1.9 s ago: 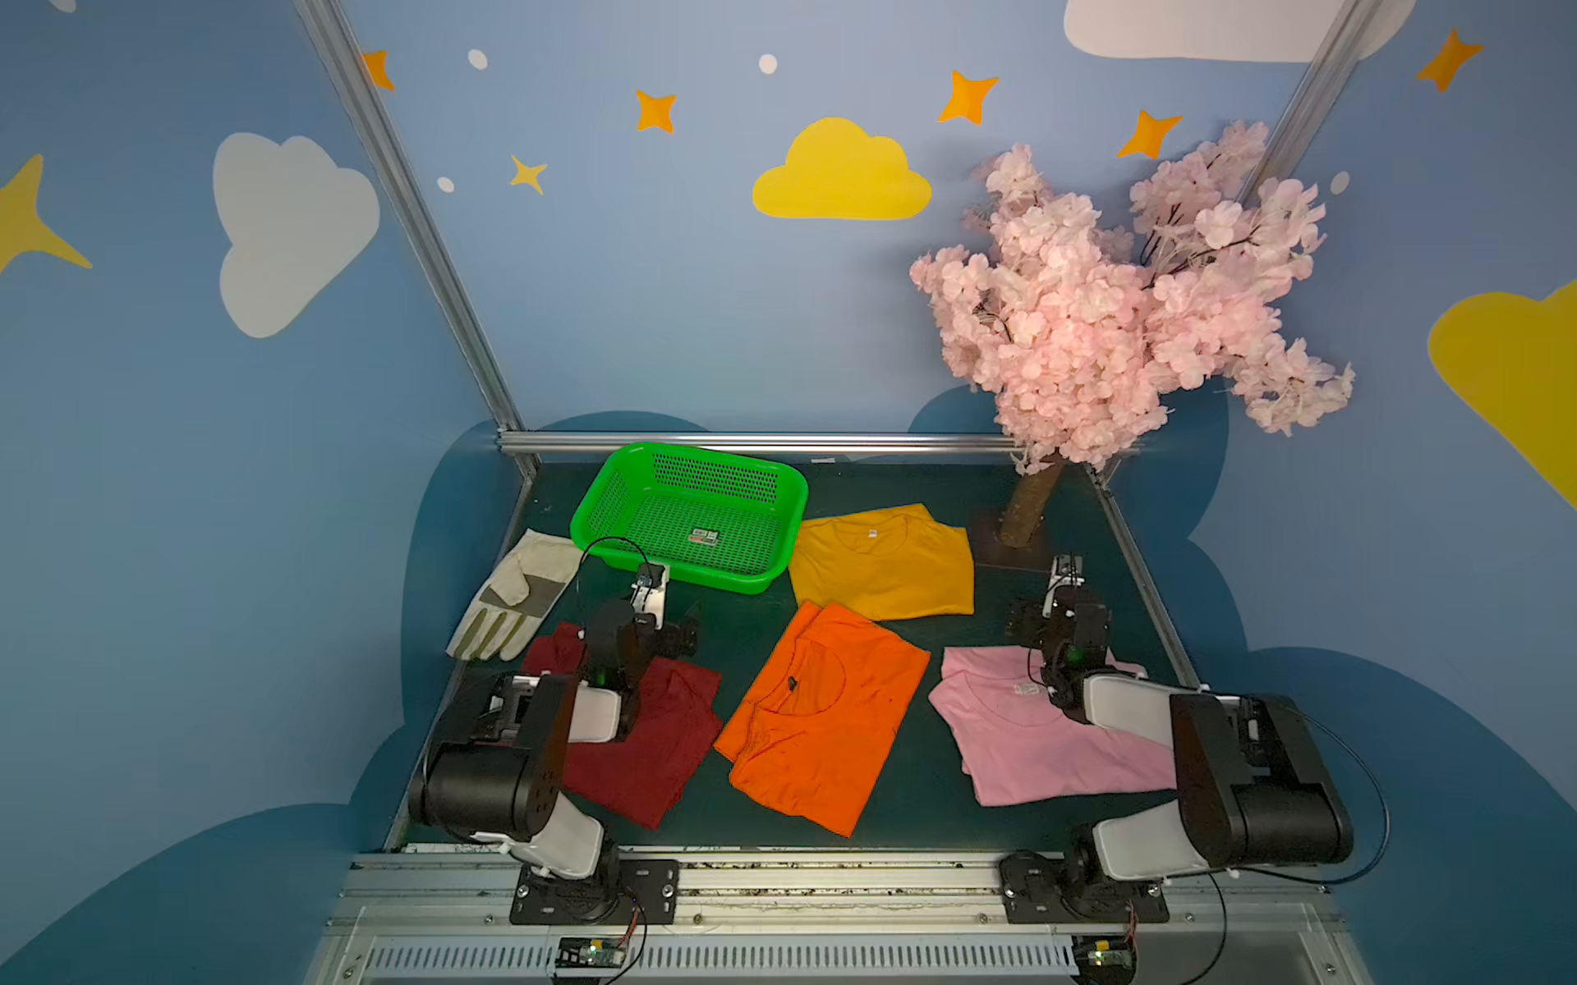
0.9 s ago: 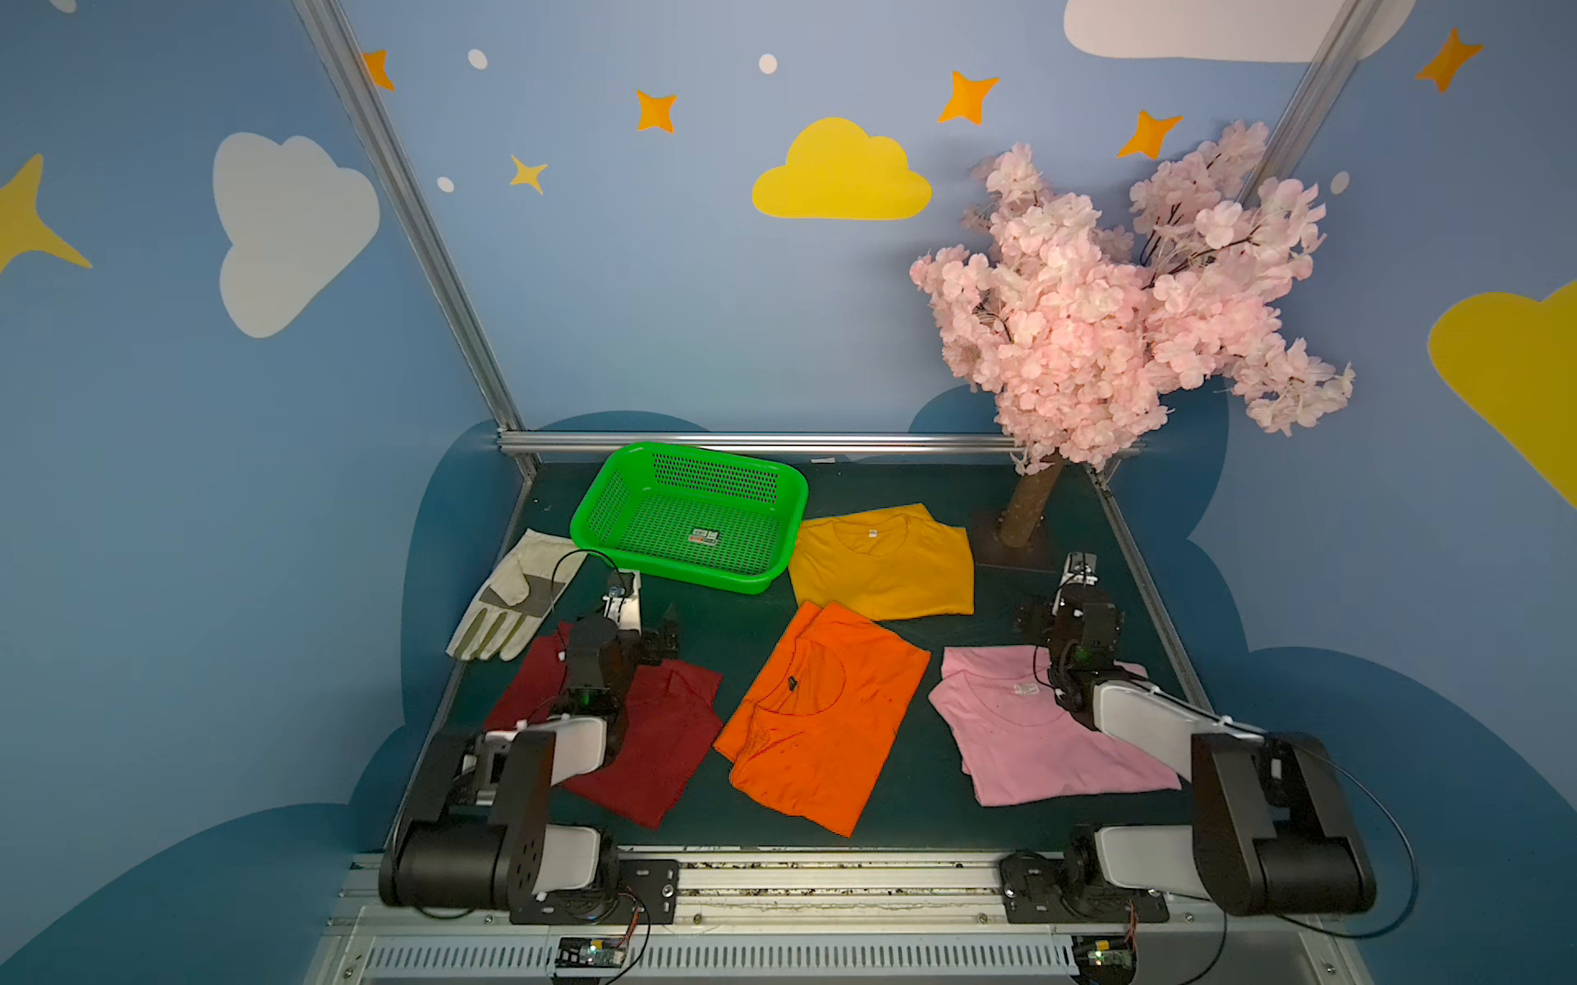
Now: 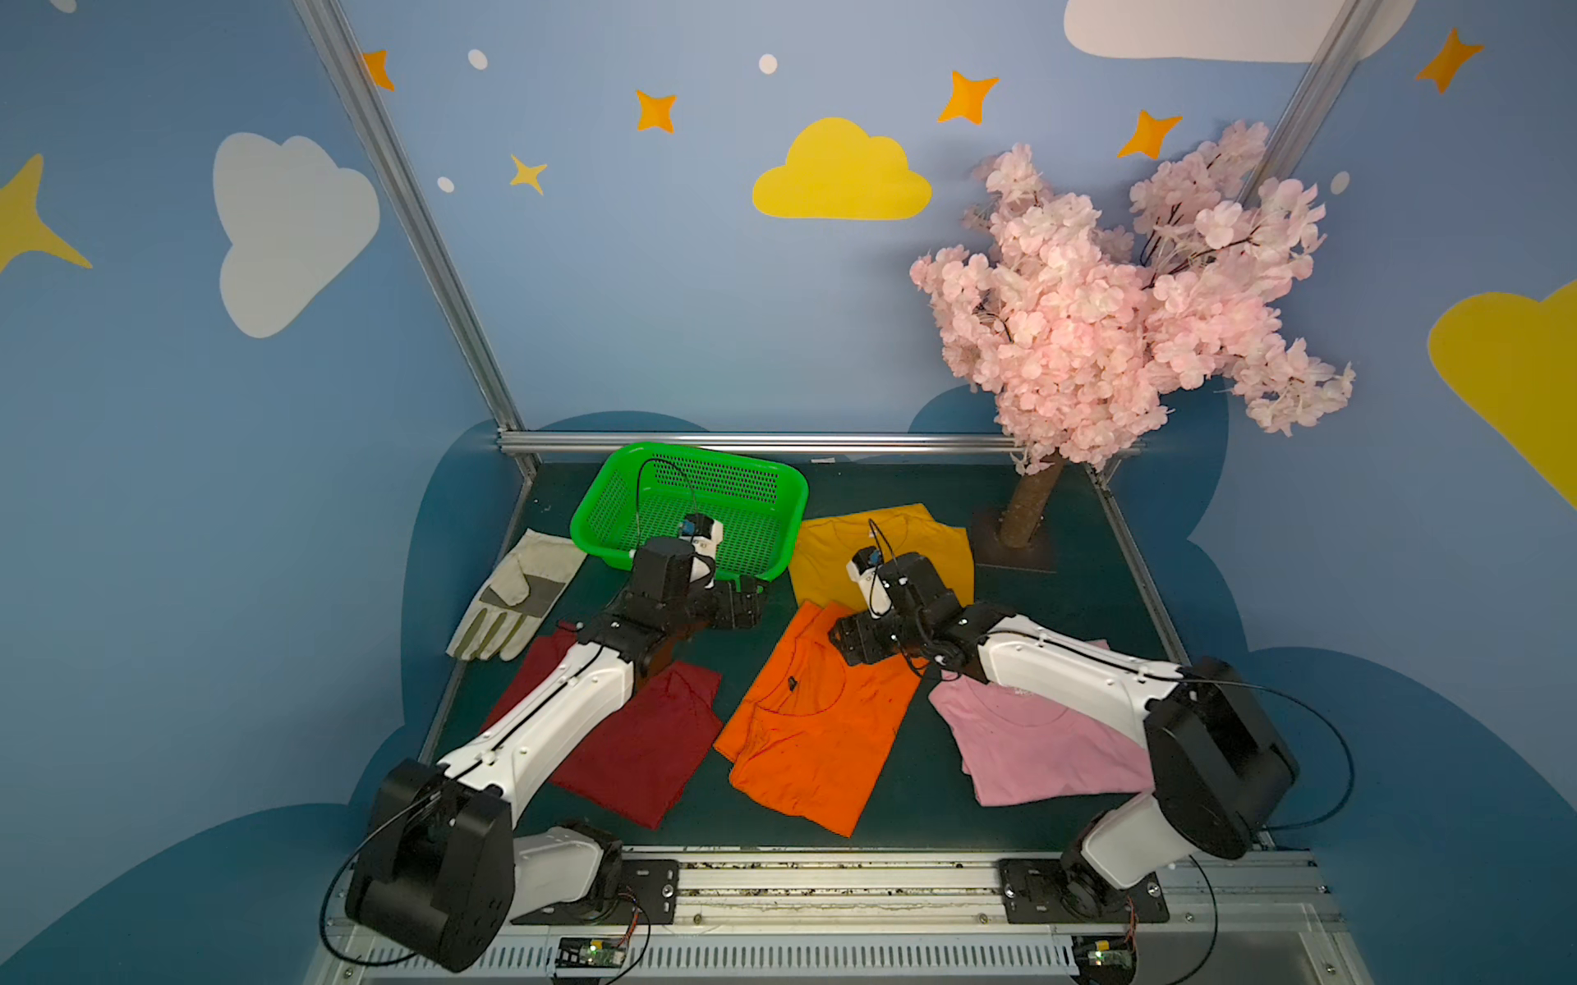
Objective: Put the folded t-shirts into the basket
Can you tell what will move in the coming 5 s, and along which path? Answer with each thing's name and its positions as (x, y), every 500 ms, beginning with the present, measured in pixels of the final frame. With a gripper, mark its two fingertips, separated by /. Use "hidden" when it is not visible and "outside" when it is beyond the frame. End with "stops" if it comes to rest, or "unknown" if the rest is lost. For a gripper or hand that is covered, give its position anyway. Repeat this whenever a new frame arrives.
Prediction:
green plastic basket: (690, 517) (690, 517) (715, 517) stops
dark red folded t-shirt: (601, 724) (601, 724) (601, 724) (601, 724) (601, 724) (610, 723) (672, 701) (707, 684) stops
orange folded t-shirt: (821, 714) (823, 714) (853, 719) stops
robot's left gripper: (711, 584)/(761, 586) (773, 537)/(818, 543) (821, 522)/(865, 527) (733, 516)/(787, 521) (611, 552)/(666, 533) (615, 568)/(666, 546) (626, 619)/(679, 599) (637, 636)/(684, 618) (620, 619)/(667, 616) (627, 610)/(669, 615) (648, 618)/(655, 619)
robot's right gripper: (839, 631)/(879, 616) (830, 670)/(856, 665) (876, 670)/(906, 673) (786, 681)/(820, 669) (693, 722)/(724, 711) (696, 708)/(698, 707) (767, 663)/(768, 662) (788, 649)/(789, 649) stops

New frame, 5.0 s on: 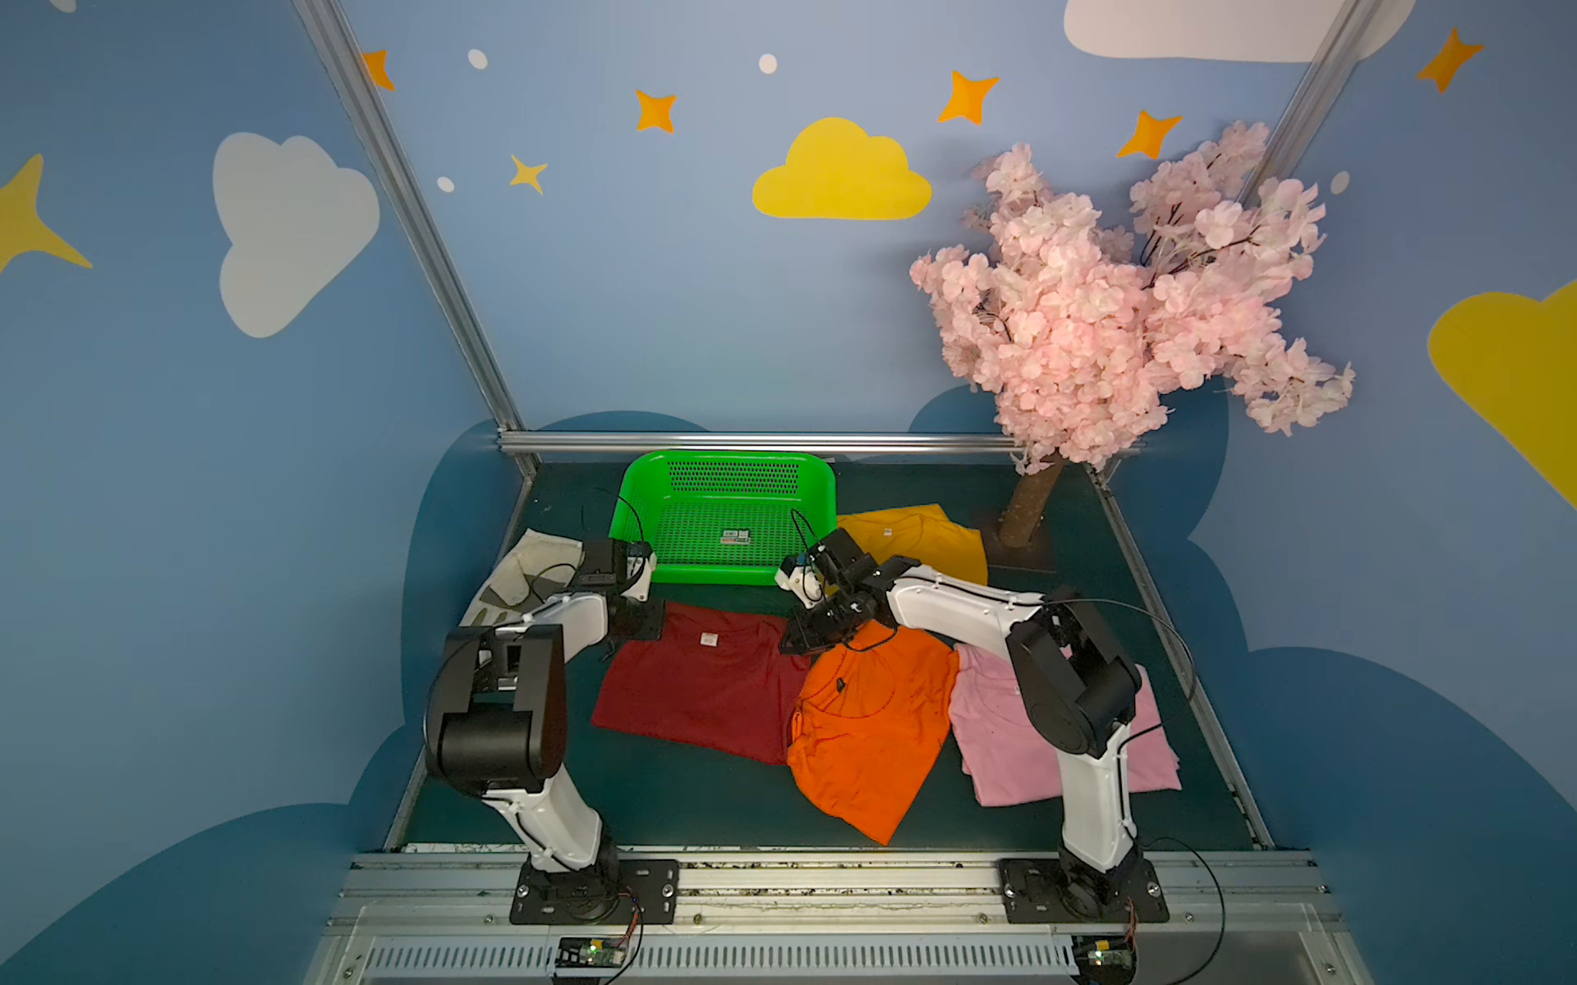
dark red folded t-shirt: (702, 680) (690, 667) (683, 627) (702, 561) (724, 483) (720, 491) (722, 507) (729, 518) stops
robot's left gripper: (648, 618)/(655, 619) (634, 613)/(635, 613) (610, 570)/(612, 570) (612, 517)/(615, 516) (640, 441)/(642, 441) (653, 445)/(655, 445) (655, 473)/(656, 473) (651, 475)/(670, 473) (654, 480)/(686, 476) (667, 540)/(701, 531) (674, 575)/(710, 568)
robot's right gripper: (781, 650)/(782, 650) (775, 642)/(776, 642) (755, 624)/(756, 624) (783, 556)/(784, 555) (799, 449)/(800, 449) (784, 469)/(785, 469) (782, 495)/(783, 495) (791, 499)/(802, 497) (793, 495)/(821, 487) (823, 508)/(861, 503) (786, 528)/(814, 523)

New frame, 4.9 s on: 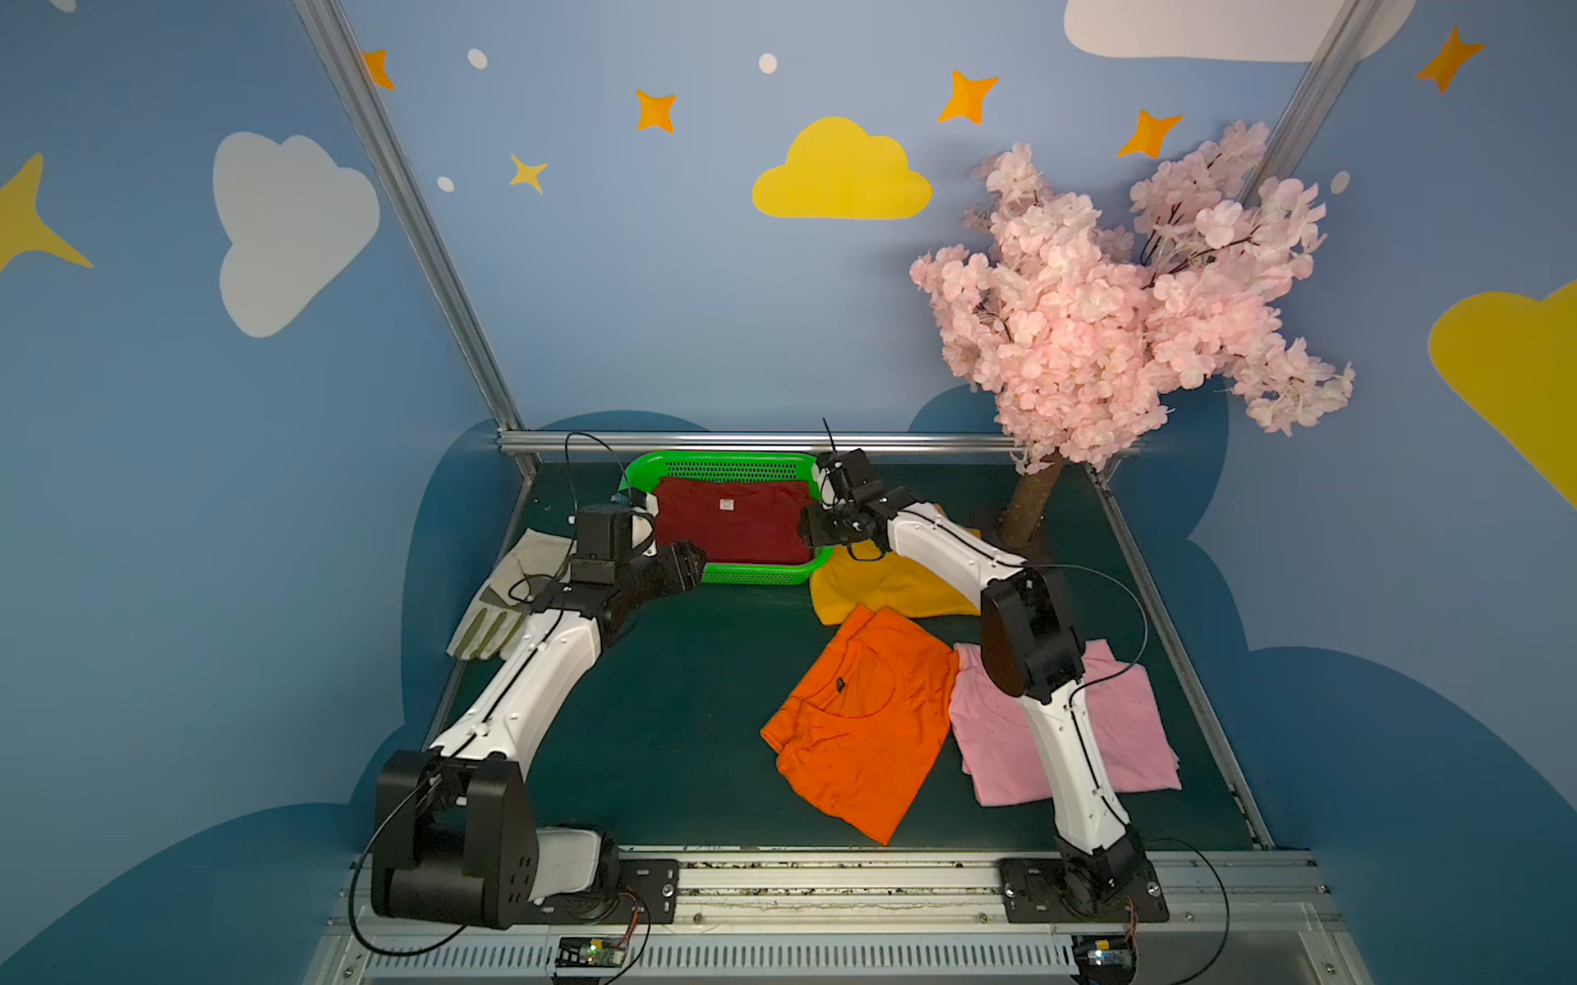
green plastic basket: (724, 517) (692, 520) (705, 529) stops
orange folded t-shirt: (865, 722) (865, 722) (865, 722) (865, 722) (865, 722) (845, 716) (822, 716) stops
robot's left gripper: (668, 562)/(703, 555) (697, 618)/(734, 616) (702, 622)/(739, 621) (747, 703)/(786, 713) (771, 736)/(805, 750) (747, 723)/(762, 727) (713, 686)/(734, 688) (716, 678)/(744, 680) (722, 686)/(745, 688) (731, 684)/(737, 684) (701, 672)/(736, 672)
robot's right gripper: (797, 529)/(825, 526) (791, 527)/(808, 524) (810, 523)/(821, 521) (828, 529)/(859, 522) (874, 609)/(908, 602) (884, 675)/(916, 667) (856, 752)/(882, 743) (867, 653)/(903, 648) (865, 655)/(894, 650) (869, 654)/(871, 653) (868, 652)/(870, 652)

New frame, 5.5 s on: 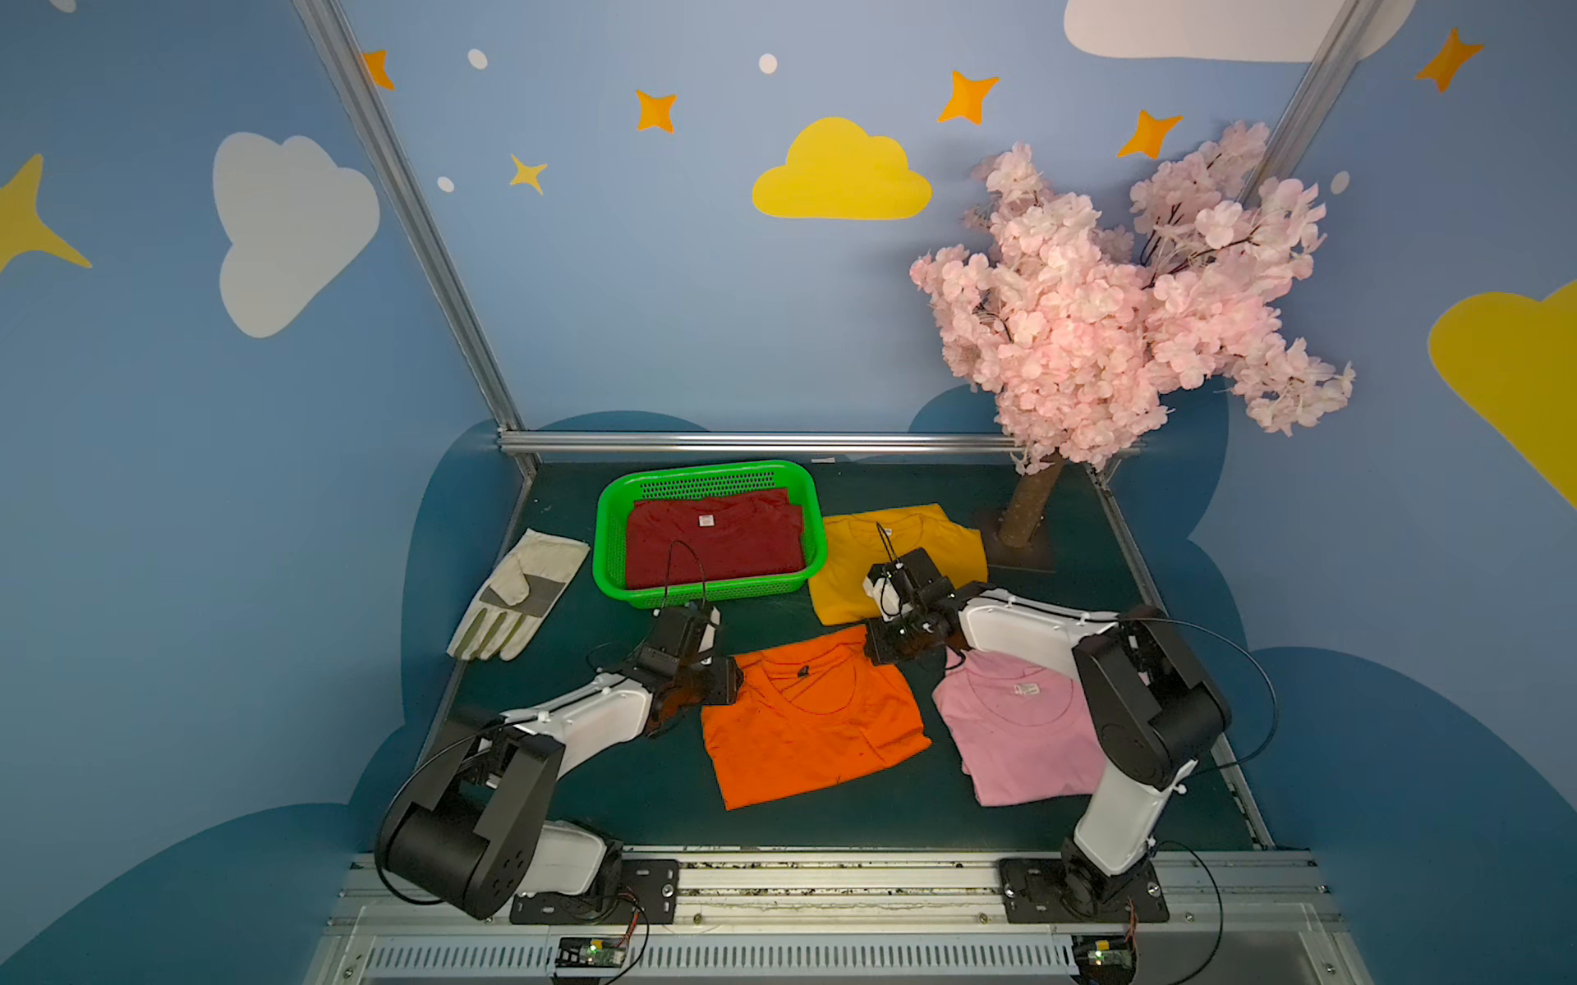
orange folded t-shirt: (813, 719) (813, 713) (797, 664) (775, 588) (738, 524) (712, 503) (707, 515) (709, 529) stops
robot's left gripper: (716, 678)/(742, 678) (734, 681)/(735, 681) (721, 635)/(723, 636) (707, 549)/(708, 549) (658, 477)/(660, 476) (635, 456)/(636, 456) (643, 476)/(644, 476) (633, 498)/(649, 494) (619, 487)/(655, 479) (710, 547)/(750, 546) (743, 617)/(784, 623)
robot's right gripper: (867, 651)/(869, 651) (868, 651)/(870, 650) (865, 610)/(867, 609) (847, 545)/(849, 544) (814, 485)/(816, 484) (769, 453)/(771, 453) (766, 482)/(768, 482) (776, 492)/(786, 491) (774, 490)/(800, 485) (867, 571)/(905, 561) (942, 729)/(990, 727)

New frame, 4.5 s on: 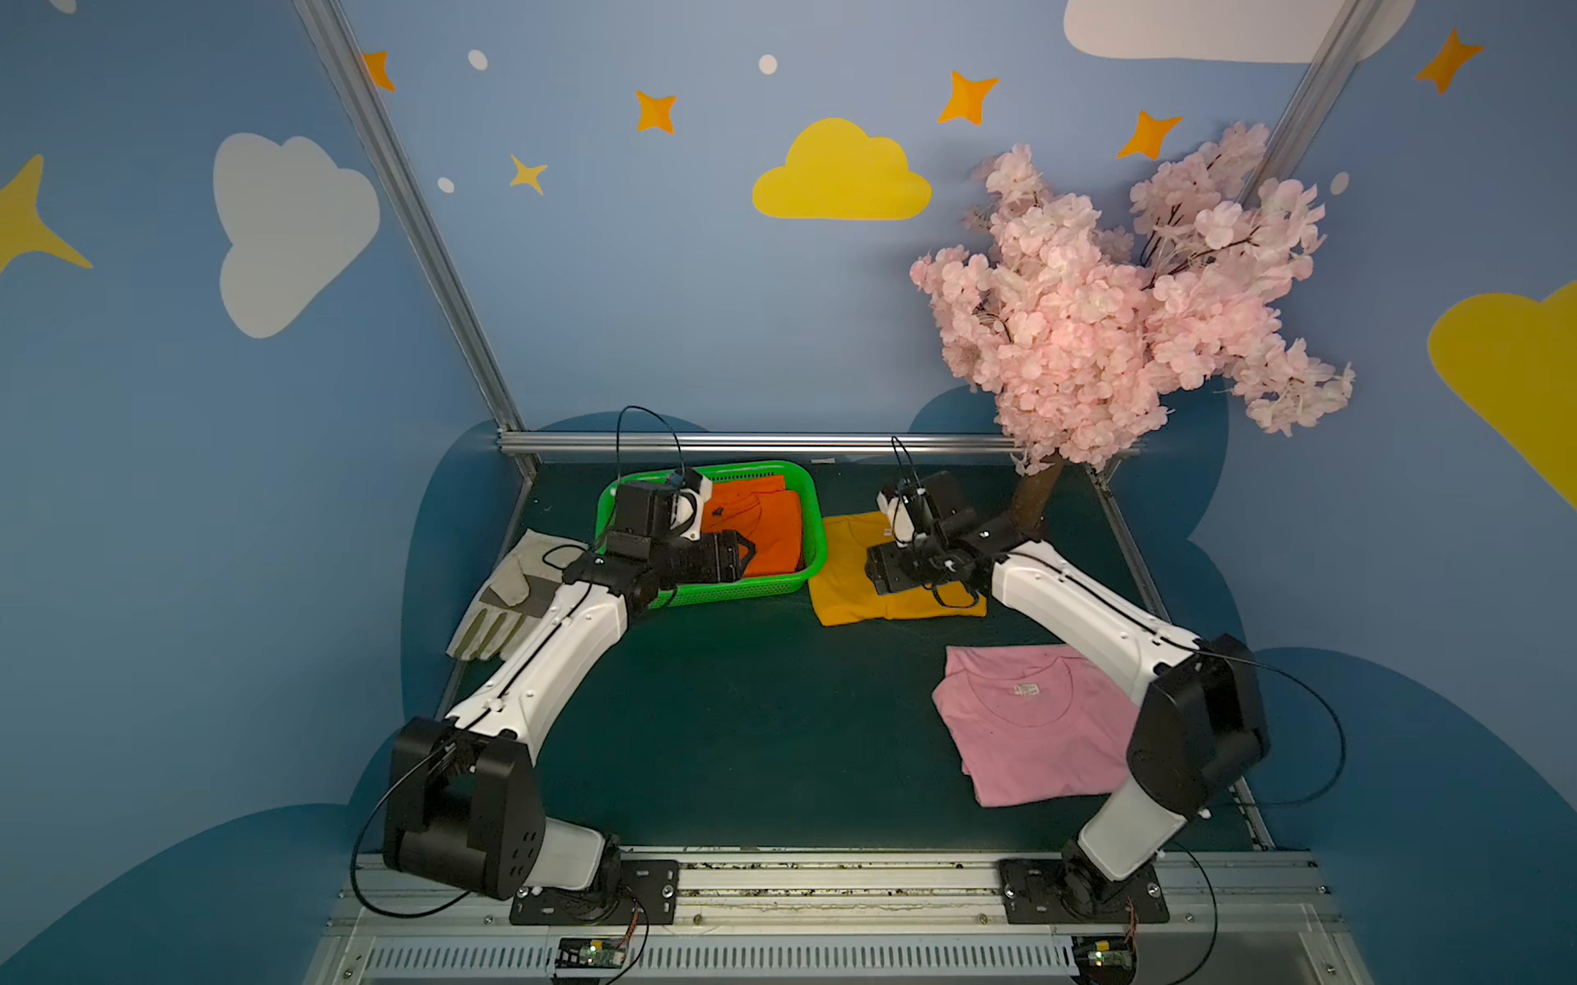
pink folded t-shirt: (1052, 724) (1050, 724) (917, 727) (850, 729) (850, 729) (849, 730) (848, 726) (842, 682) (800, 586) (732, 503) (709, 501)
robot's left gripper: (710, 547)/(750, 546) (743, 617)/(784, 623) (717, 651)/(759, 655) (718, 680)/(761, 684) (738, 685)/(777, 691) (757, 683)/(779, 687) (767, 691)/(769, 691) (759, 649)/(761, 649) (714, 552)/(716, 552) (643, 459)/(645, 459) (631, 460)/(632, 460)
robot's right gripper: (867, 571)/(905, 561) (942, 729)/(990, 727) (804, 720)/(842, 718) (862, 650)/(904, 652) (921, 657)/(964, 661) (905, 665)/(933, 665) (900, 666)/(901, 666) (907, 622)/(908, 621) (884, 539)/(885, 538) (807, 453)/(808, 453) (767, 449)/(768, 449)

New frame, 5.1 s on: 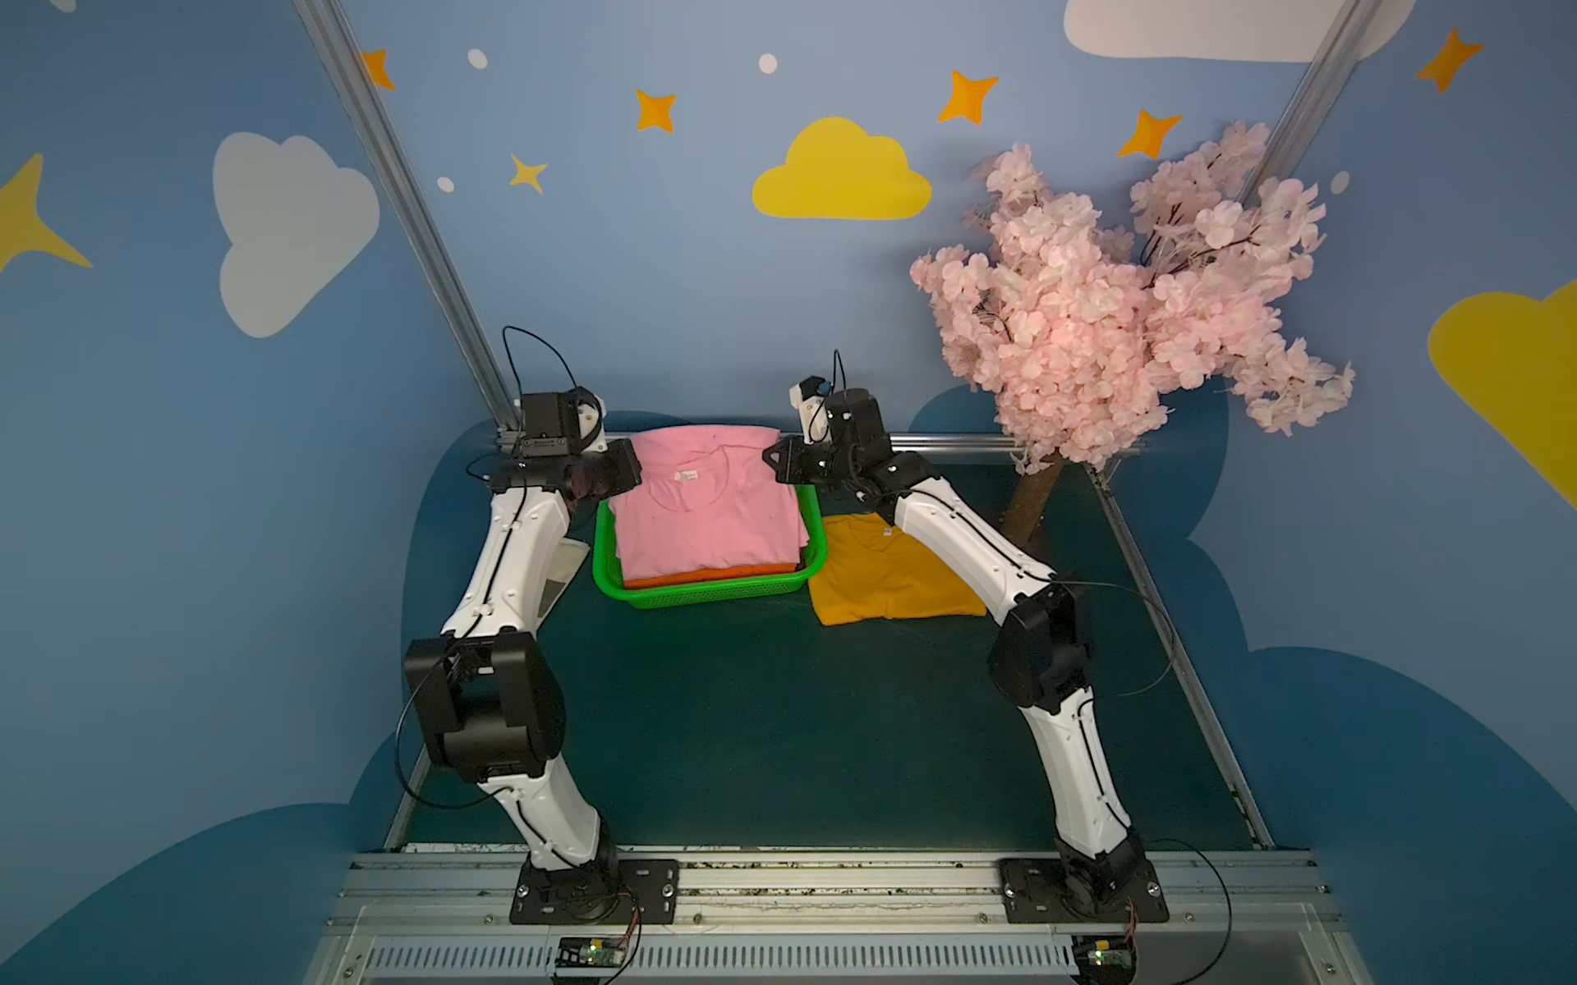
yellow folded t-shirt: (897, 566) (897, 566) (897, 566) (897, 566) (897, 566) (886, 636) (874, 697) (870, 702) (870, 702) (871, 707) (862, 694)
robot's left gripper: (631, 466)/(633, 465) (631, 488)/(633, 488) (614, 482)/(641, 474) (626, 504)/(664, 493) (700, 567)/(741, 563) (723, 618)/(764, 620) (743, 676)/(786, 683) (764, 659)/(806, 666) (782, 652)/(815, 660) (793, 657)/(804, 659) (787, 655)/(789, 655)
robot's right gripper: (765, 454)/(767, 454) (766, 482)/(767, 482) (772, 478)/(791, 479) (816, 484)/(842, 482) (870, 545)/(897, 546) (888, 619)/(913, 620) (849, 699)/(875, 694) (931, 634)/(970, 642) (925, 644)/(956, 649) (911, 648)/(913, 648) (913, 629)/(915, 629)

